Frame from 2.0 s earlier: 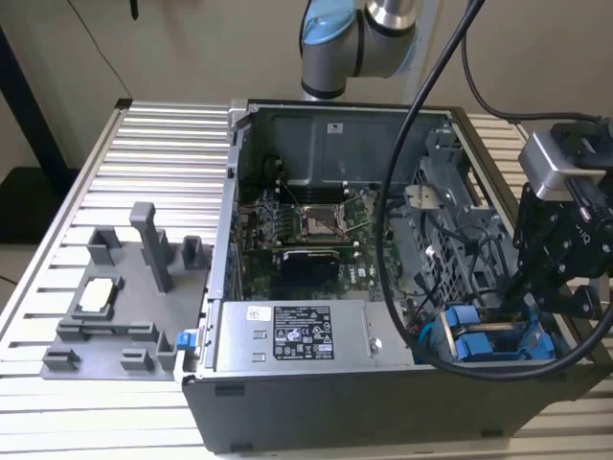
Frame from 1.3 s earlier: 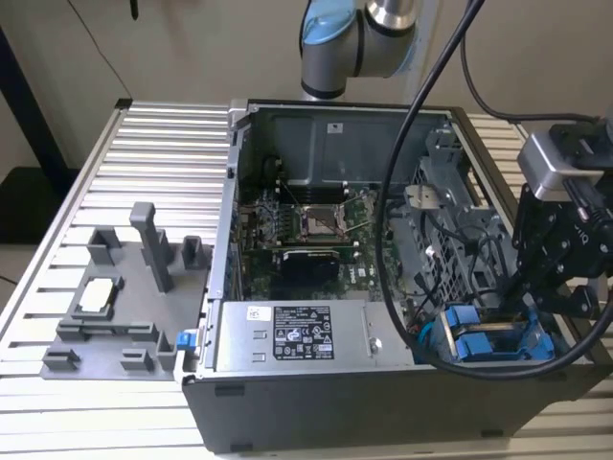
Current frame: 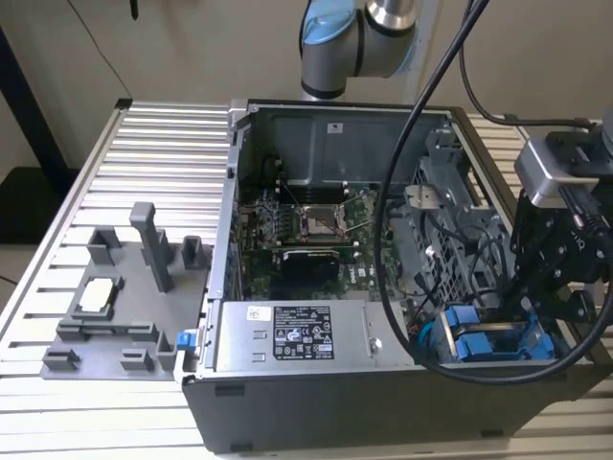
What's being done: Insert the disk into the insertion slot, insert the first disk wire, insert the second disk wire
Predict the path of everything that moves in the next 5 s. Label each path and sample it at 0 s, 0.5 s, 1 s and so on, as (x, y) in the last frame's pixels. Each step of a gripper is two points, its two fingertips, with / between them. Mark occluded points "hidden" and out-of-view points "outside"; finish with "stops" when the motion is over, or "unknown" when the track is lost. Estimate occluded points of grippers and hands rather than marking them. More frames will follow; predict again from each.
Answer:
gripper: (489, 294)/(491, 300) (488, 294)/(491, 301) (487, 292)/(491, 303) (491, 284)/(497, 300) (501, 272)/(507, 289) (511, 259)/(518, 276) (511, 257)/(518, 274) (505, 246)/(512, 262) (502, 240)/(508, 256) (498, 239)/(504, 255) (488, 239)/(494, 254)

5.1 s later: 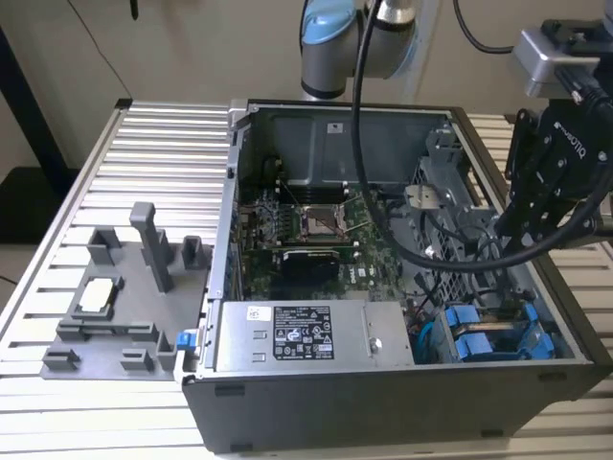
gripper: (487, 239)/(492, 254) (479, 238)/(485, 254) (468, 238)/(474, 253) (458, 237)/(463, 253) (453, 237)/(458, 253) (456, 241)/(462, 257) (454, 244)/(460, 260) (449, 242)/(455, 257) stops

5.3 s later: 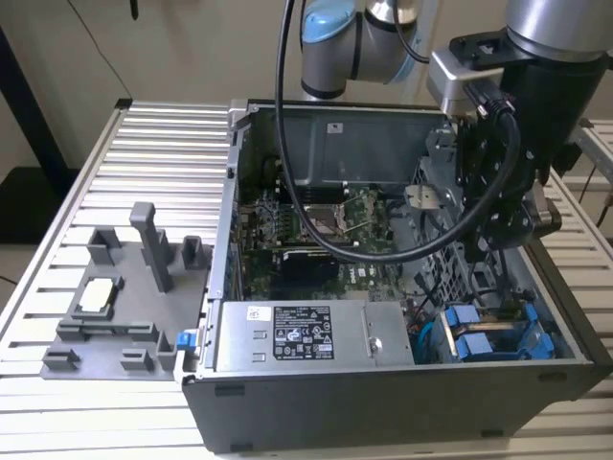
black disk cable: (464, 242) (463, 241) (462, 241) (462, 241) (462, 241) (463, 243) (464, 247) (465, 249) (467, 250) stops
gripper: (446, 241)/(453, 256) (447, 242)/(453, 255) (447, 244)/(452, 253) (449, 247)/(451, 251) (449, 247)/(451, 251) (452, 252)/(454, 256) (456, 259)/(458, 263) (460, 263)/(462, 267) (465, 265)/(467, 269) (470, 268)/(472, 273) (474, 272)/(476, 276)

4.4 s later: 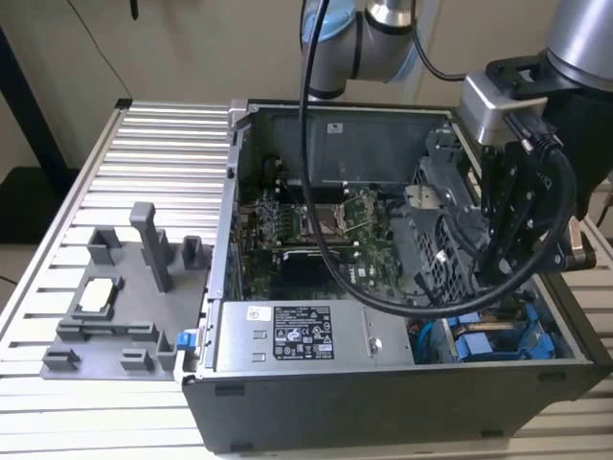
gripper: (469, 268)/(471, 272) (473, 271)/(475, 275) (477, 275)/(479, 279) (479, 278)/(481, 283) (477, 279)/(480, 283) (478, 280)/(480, 285) (478, 280)/(480, 284) (477, 276)/(479, 281) (478, 279)/(480, 284) (477, 283)/(479, 288) (476, 284)/(478, 289)

